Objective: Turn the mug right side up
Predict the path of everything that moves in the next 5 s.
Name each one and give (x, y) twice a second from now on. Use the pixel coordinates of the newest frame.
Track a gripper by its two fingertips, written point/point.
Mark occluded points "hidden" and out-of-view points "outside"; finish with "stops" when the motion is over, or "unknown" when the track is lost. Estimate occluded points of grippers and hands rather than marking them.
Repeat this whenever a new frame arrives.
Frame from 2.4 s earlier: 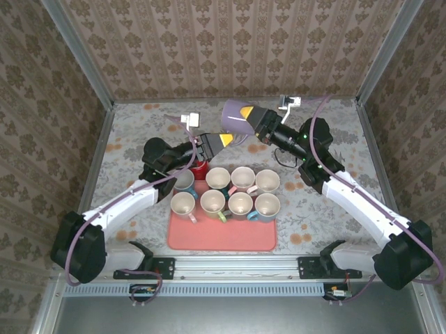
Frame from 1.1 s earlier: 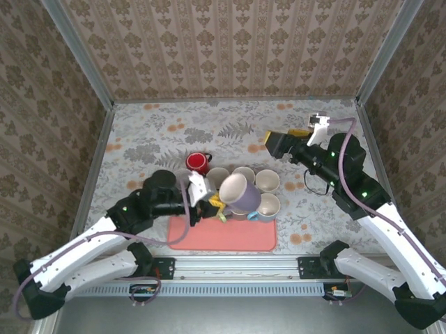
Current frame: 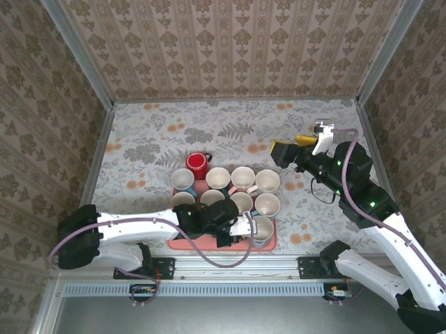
robot's left gripper: (243, 232)/(243, 235) (248, 236)/(248, 238) (248, 231)/(248, 236) (249, 223)/(250, 238) (217, 156)/(230, 167) (179, 156)/(200, 154) (184, 161)/(205, 158) (189, 160)/(207, 155) (189, 157)/(210, 151) (190, 157)/(213, 156) (191, 158)/(210, 159)
robot's right gripper: (274, 141)/(296, 138) (273, 142)/(296, 138) (272, 142)/(295, 138) (272, 142)/(294, 138) (268, 142)/(290, 139) (262, 144)/(284, 141) (258, 149)/(281, 146) stops

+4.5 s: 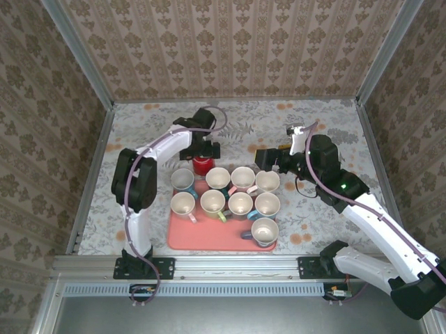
red mug: (203, 163) (201, 162) (201, 152) (205, 132) (205, 136) (204, 141) (208, 143) (228, 143) (209, 193) (198, 210) (188, 228)
robot's left gripper: (190, 157)/(213, 156) (191, 158)/(210, 159) (187, 144)/(207, 146) (196, 137)/(213, 151) (200, 134)/(214, 155) (200, 136)/(215, 158) (197, 136)/(212, 156) (172, 127)/(198, 144) (142, 151)/(169, 149) (137, 156)/(164, 149) (137, 155)/(163, 148)
robot's right gripper: (257, 151)/(278, 147) (256, 151)/(278, 148) (258, 151)/(280, 147) (259, 150)/(280, 147) (243, 141)/(252, 152) (217, 144)/(221, 154) (218, 148)/(219, 151) (240, 149)/(242, 149) (223, 198)/(225, 195) (210, 222)/(210, 218) (203, 244)/(202, 240)

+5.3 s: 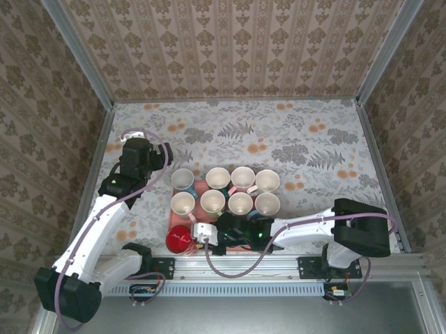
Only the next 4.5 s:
robot's left gripper: (136, 155)/(163, 147) (136, 155)/(163, 147) (136, 155)/(163, 147) (138, 154)/(165, 148) (150, 143)/(176, 141) (121, 156)/(147, 151) (126, 159)/(150, 156) (129, 162)/(153, 160) stops
robot's right gripper: (196, 242)/(197, 238) (194, 236)/(195, 232) (192, 239)/(194, 227) (191, 235)/(196, 210) (224, 157)/(246, 137) (292, 136)/(319, 135) (308, 159)/(332, 162) (303, 151)/(327, 154) stops

